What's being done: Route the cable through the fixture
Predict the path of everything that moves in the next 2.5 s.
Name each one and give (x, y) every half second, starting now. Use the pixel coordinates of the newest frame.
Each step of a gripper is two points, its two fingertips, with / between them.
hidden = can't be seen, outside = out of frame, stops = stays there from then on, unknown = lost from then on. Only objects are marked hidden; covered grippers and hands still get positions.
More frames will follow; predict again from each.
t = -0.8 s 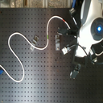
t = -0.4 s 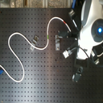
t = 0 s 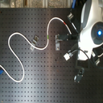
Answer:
robot's right gripper: (78, 43)/(78, 41) (78, 42)/(78, 41) (76, 43)/(76, 42) (77, 43)/(77, 42) (74, 43)/(74, 42) (70, 44)/(70, 43)

